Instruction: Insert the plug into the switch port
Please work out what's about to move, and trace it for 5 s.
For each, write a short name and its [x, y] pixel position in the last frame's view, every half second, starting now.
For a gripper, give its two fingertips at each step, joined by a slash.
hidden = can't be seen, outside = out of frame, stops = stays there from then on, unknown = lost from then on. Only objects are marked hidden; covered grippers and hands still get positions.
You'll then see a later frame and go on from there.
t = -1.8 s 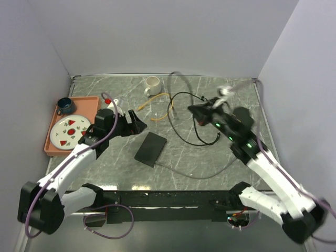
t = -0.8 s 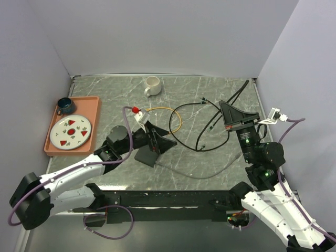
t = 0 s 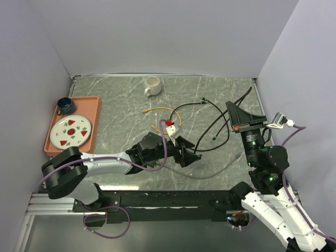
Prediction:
long black cable: [222, 120] [225, 123] [219, 126] [213, 129] [210, 128] [211, 130] [223, 133] [236, 142] [240, 146] [241, 147] [236, 143]
robot's left gripper: [194, 145]/[201, 157] [196, 144]/[197, 144] [181, 132]/[181, 132] [181, 136]/[181, 136] [182, 134]/[182, 135] [183, 127]/[181, 138] [173, 110]/[180, 122] [183, 121]/[189, 131] [199, 129]/[202, 135] [206, 134]/[208, 136] [207, 135]/[207, 135]
robot's right gripper: [229, 101]/[229, 101] [225, 103]/[228, 108] [190, 120]/[202, 115] [178, 141]/[183, 127] [177, 149]/[178, 140] [177, 144]/[177, 144] [189, 125]/[189, 125] [212, 115]/[212, 115] [216, 116]/[216, 116] stops

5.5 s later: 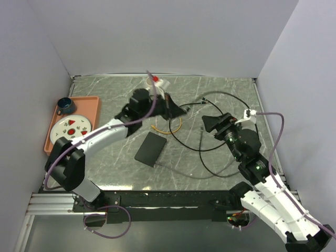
long black cable: [229, 135] [210, 101] [202, 139] [198, 163] [196, 171] [194, 173] [190, 174] [186, 171] [185, 171] [185, 170] [179, 139]
short black cable: [200, 125] [193, 125] stops
robot's left gripper: [186, 112]/[186, 112] [163, 76]/[163, 76] [177, 117]/[177, 118] [184, 138]/[184, 138] [181, 139]/[181, 140] [180, 138]/[180, 140] [167, 108]/[174, 117] [172, 108]/[175, 118] [175, 112]/[176, 120] [179, 119]/[179, 119] [158, 85]/[158, 85]
robot's right gripper: [203, 116]/[213, 122] [193, 126]/[208, 120] [193, 137]/[205, 119] [185, 142]/[194, 124] [183, 143]/[189, 130] [183, 141]/[183, 141] [181, 136]/[181, 135] [180, 125]/[180, 125] [179, 123]/[179, 123] [178, 124]/[179, 123] [185, 125]/[197, 114]

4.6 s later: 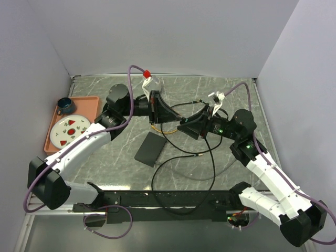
long black cable: [185, 170] [177, 128] [149, 110] [180, 147] [183, 165] [185, 167] [185, 167] [186, 167] [188, 166] [196, 165] [216, 157]
robot's left gripper: [180, 116]/[180, 117] [133, 74]/[133, 74] [76, 65]/[76, 65] [151, 100]/[151, 100] [169, 117]/[169, 117] [172, 121]/[172, 121] [173, 121]/[173, 121] [174, 122]/[174, 122] [169, 119]/[177, 120] [158, 115]/[169, 117] [155, 120]/[167, 121]
robot's right gripper: [177, 127]/[180, 122] [190, 123]/[203, 112] [191, 123]/[205, 113] [188, 128]/[200, 114] [173, 130]/[182, 118] [174, 124]/[180, 117] [173, 126]/[179, 118] [175, 124]/[175, 124] [180, 120]/[180, 119] [245, 90]/[246, 90] [258, 77]/[260, 77]

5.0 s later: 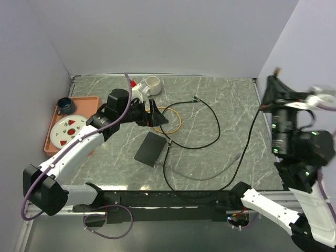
long black cable: [217, 156] [200, 166] [190, 185] [180, 195] [179, 199] [178, 200] [177, 200] [175, 200] [174, 200] [172, 201] [170, 202]
robot's left gripper: [155, 119]/[168, 121] [147, 121]/[160, 121] [137, 126]/[151, 124] [136, 132]/[150, 129] [137, 136]/[151, 134] [139, 139]/[152, 136] [141, 141]/[151, 138] stops
robot's right gripper: [268, 74]/[270, 74] [218, 96]/[220, 95] [184, 137]/[185, 136] [171, 153]/[172, 152] [169, 159]/[170, 159] [167, 160]/[167, 159] [165, 160]/[165, 159] [163, 159]/[164, 158] stops

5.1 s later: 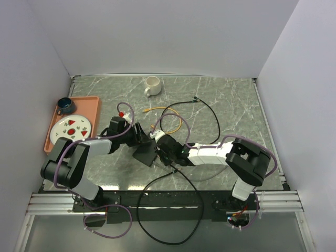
robot's left gripper: [143, 142]/[151, 140] [144, 142]/[151, 140] [146, 142]/[152, 140] [148, 141]/[154, 140] [149, 142]/[155, 140] [153, 141]/[159, 140] [152, 142]/[161, 141] [145, 144]/[158, 141] [137, 149]/[151, 145] [132, 137]/[148, 133] [133, 132]/[149, 129]
robot's right gripper: [161, 159]/[162, 159] [161, 159]/[162, 158] [161, 159]/[162, 158] [162, 158]/[163, 158] [164, 157]/[165, 157] [168, 156]/[169, 155] [168, 156]/[169, 155] [163, 157]/[165, 155] [158, 156]/[167, 150] [157, 143]/[172, 135] [165, 135]/[179, 129]

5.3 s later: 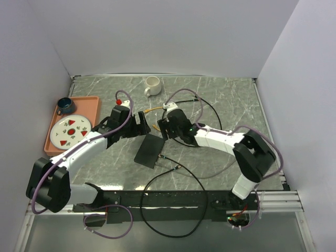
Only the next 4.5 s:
short black cable: [192, 122] [192, 122] [192, 121] [192, 121] [191, 123] [190, 130] [187, 131] [184, 128] [185, 131] [187, 133]
robot's left gripper: [134, 133]/[150, 130] [133, 138]/[149, 135] [134, 138]/[150, 135] [135, 137]/[150, 134] [142, 134]/[154, 131] [157, 130]/[164, 128] [167, 129]/[168, 129] [162, 127]/[162, 127] [164, 134]/[164, 134] [166, 140]/[166, 140]
robot's right gripper: [163, 133]/[175, 128] [163, 128]/[169, 126] [165, 129]/[167, 128] [167, 127]/[167, 127] [169, 129]/[169, 129] [169, 135]/[169, 135] [168, 142]/[168, 142] [163, 144]/[173, 136] [168, 119]/[173, 121] [168, 110]/[168, 117]

